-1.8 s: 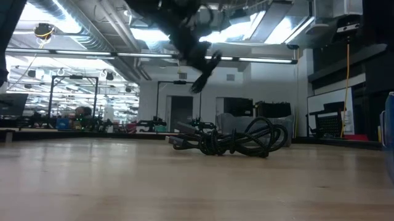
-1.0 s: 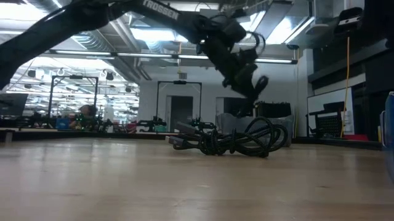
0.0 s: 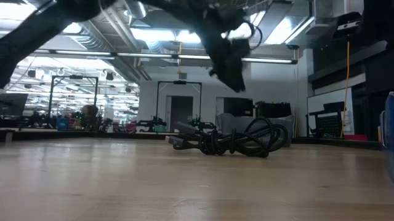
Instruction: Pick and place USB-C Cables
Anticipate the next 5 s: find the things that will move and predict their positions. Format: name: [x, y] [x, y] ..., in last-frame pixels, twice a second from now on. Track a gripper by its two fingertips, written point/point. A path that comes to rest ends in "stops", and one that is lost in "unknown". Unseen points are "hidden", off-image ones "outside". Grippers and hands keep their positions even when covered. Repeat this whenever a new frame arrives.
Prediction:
robot's left gripper: [241, 92]/[245, 92] [176, 62]/[175, 59] [95, 46]/[88, 41] [90, 57]/[85, 51] [97, 53]/[89, 47] [89, 50]/[78, 47] [89, 51]/[78, 48] [106, 63]/[100, 61] [106, 58]/[101, 56] stops

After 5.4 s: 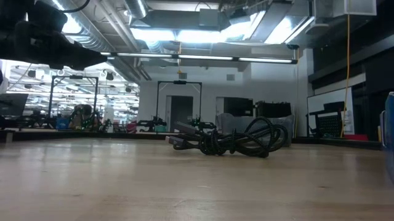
black braided cable bundle: [229, 139] [229, 139] [229, 139] [229, 139] [229, 139] [229, 139] [230, 139] [233, 139] [229, 113] [226, 56] [245, 94]
robot's right gripper: outside [219, 47]/[219, 49] [214, 100]/[214, 101] [221, 106]/[222, 106] [218, 95]/[217, 97] [215, 86]/[213, 91] [220, 138]/[219, 138] [224, 155]/[223, 152] [227, 144]/[226, 143] [218, 62]/[218, 62] [238, 95]/[239, 95]

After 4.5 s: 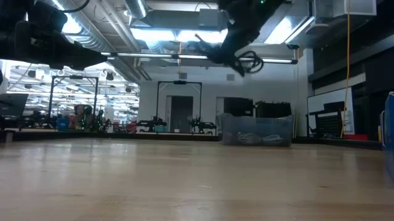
black braided cable bundle: [226, 56] [245, 94] [257, 113] [262, 118] stops
robot's right gripper: [218, 62]/[218, 62] [238, 95]/[239, 95] [252, 118]/[253, 118] [250, 111]/[253, 114] [252, 57]/[255, 65] [274, 34]/[270, 44] [309, 44]/[299, 57] [324, 53]/[312, 65] [323, 48]/[312, 60] [327, 47]/[315, 60] [326, 48]/[314, 60]

